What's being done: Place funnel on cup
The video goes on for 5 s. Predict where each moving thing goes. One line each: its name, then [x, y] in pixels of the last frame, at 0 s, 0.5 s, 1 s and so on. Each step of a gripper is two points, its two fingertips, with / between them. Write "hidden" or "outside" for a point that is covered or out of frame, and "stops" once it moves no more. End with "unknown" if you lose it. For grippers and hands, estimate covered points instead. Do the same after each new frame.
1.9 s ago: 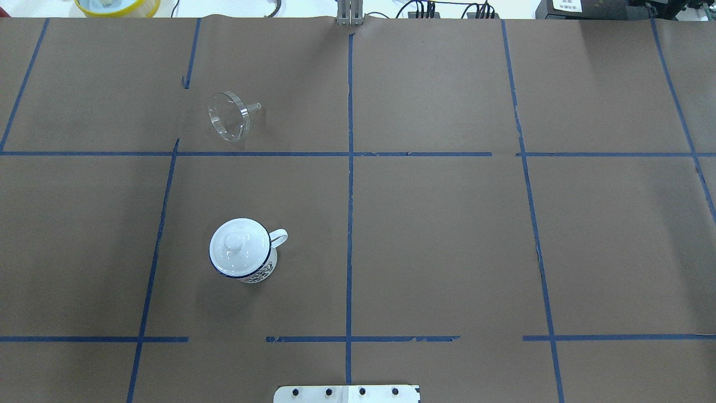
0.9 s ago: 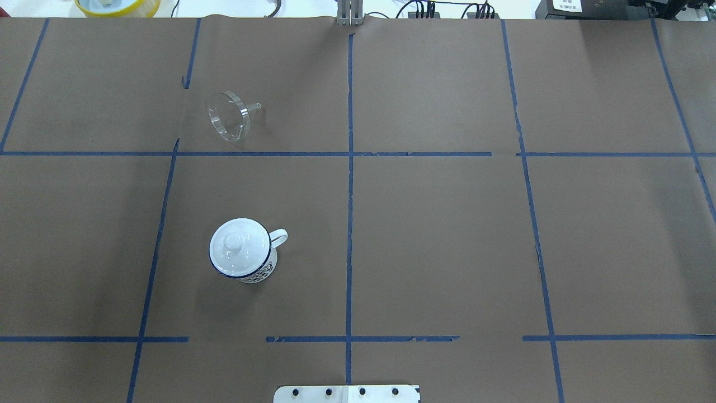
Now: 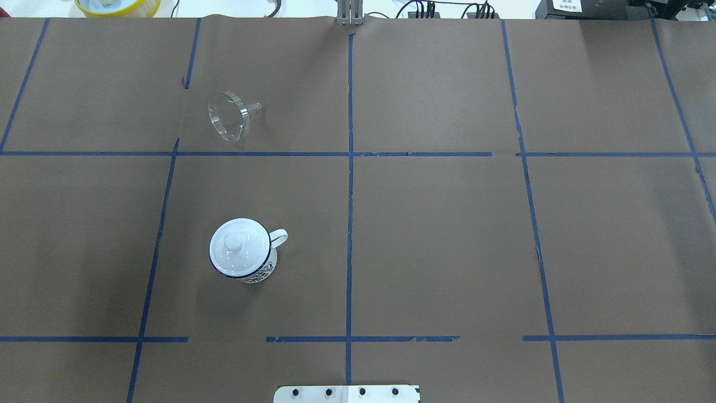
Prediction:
white cup lid: [239, 246] [239, 246] [239, 246] [239, 246] [239, 246] [239, 246] [239, 246] [240, 246] [240, 246] [231, 235] [194, 227]
robot's left gripper: outside outside/[3, 140] [100, 161]/[146, 144] [187, 208]/[233, 187] [204, 239]/[248, 220] [209, 247]/[249, 229] [211, 246]/[251, 230] [216, 245]/[253, 229] [226, 242]/[245, 234] [219, 225]/[237, 216] [178, 222]/[198, 212]

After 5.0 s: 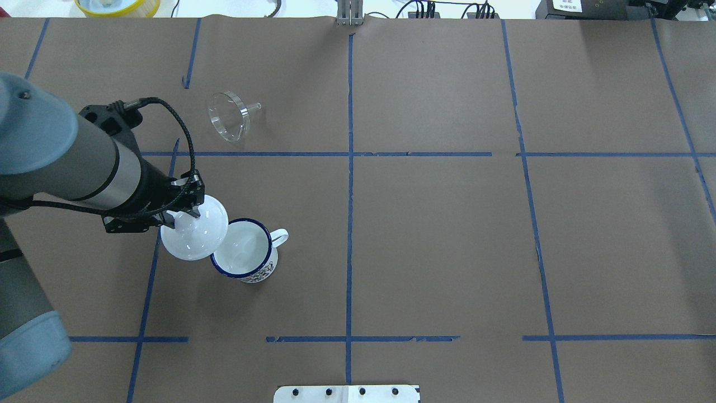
white cup lid: [194, 227] [163, 266] [173, 282] [177, 288] stops
robot's left gripper: [177, 222]/[197, 213] [143, 263]/[163, 255] [159, 281]/[177, 273] [164, 283]/[181, 276] [161, 284]/[180, 277] [147, 279]/[190, 261] [161, 209]/[199, 182] [185, 149]/[208, 114] [192, 124]/[208, 88] [203, 110]/[212, 73] [217, 104]/[225, 71]

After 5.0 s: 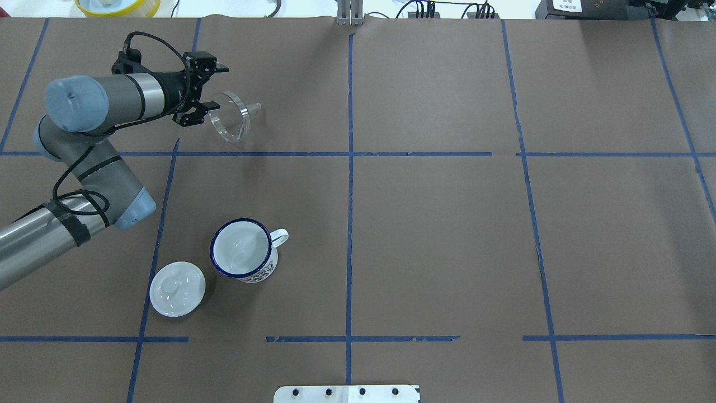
clear glass funnel: [232, 115] [232, 115] [232, 114] [230, 105] [231, 93] [216, 118] [204, 171] [216, 227] [224, 240] [228, 243] [230, 244]
robot's left gripper: [218, 104]/[226, 71] [224, 99]/[230, 75] [227, 96]/[231, 82] [232, 87]/[232, 86] [236, 64]/[237, 62] [225, 89]/[226, 87] [224, 154]/[226, 152] [235, 202]/[237, 200] [245, 219]/[247, 218] [248, 226]/[250, 224] [250, 224]/[251, 222]

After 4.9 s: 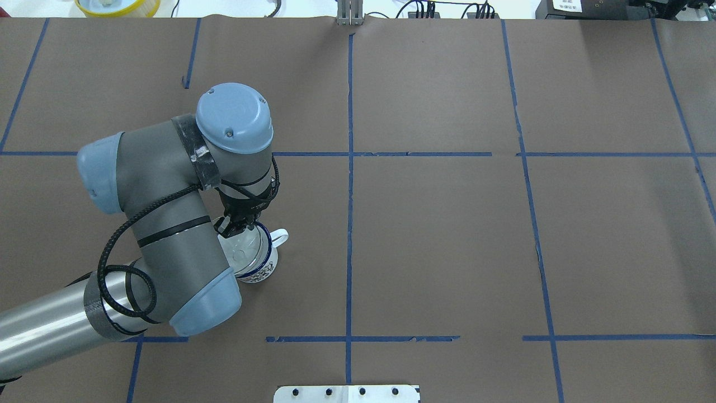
robot's left gripper: [250, 226]/[251, 224] [249, 219]/[251, 218] [251, 224]/[253, 222] [254, 224]/[256, 223] [257, 224]/[258, 222] [249, 225]/[264, 211] [212, 221]/[255, 195] [128, 185]/[184, 171] outside/[50, 137] outside outside

